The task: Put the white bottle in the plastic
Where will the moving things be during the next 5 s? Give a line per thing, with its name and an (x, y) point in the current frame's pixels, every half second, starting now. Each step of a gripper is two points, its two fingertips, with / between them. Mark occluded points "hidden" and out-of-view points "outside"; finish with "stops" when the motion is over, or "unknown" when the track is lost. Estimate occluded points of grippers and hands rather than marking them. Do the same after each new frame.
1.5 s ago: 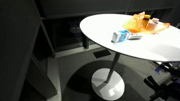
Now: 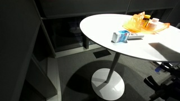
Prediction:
white bottle: (134, 36) (134, 36) (134, 36) (134, 36) (134, 36) (134, 36) (133, 35) (131, 30) (140, 16) (148, 13) (150, 16)
gripper: outside (159, 4)/(168, 7) (158, 7)/(170, 9) (147, 14)/(160, 17) (134, 25)/(148, 28) (128, 30)/(138, 35) (127, 33)/(134, 38) (127, 29)/(132, 32) (134, 14)/(139, 18) (143, 12)/(147, 15) (146, 15)/(150, 18)

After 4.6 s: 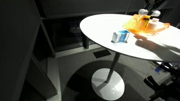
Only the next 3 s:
white bottle: (149, 13) (151, 17) (148, 22) (147, 24) (148, 25) (148, 27) (147, 31)
gripper: (144, 12)/(149, 15) (145, 16)/(150, 19) (142, 22)/(147, 25) (142, 24)/(146, 26) (143, 24)/(147, 26) (143, 22)/(149, 26) (143, 20)/(151, 24)

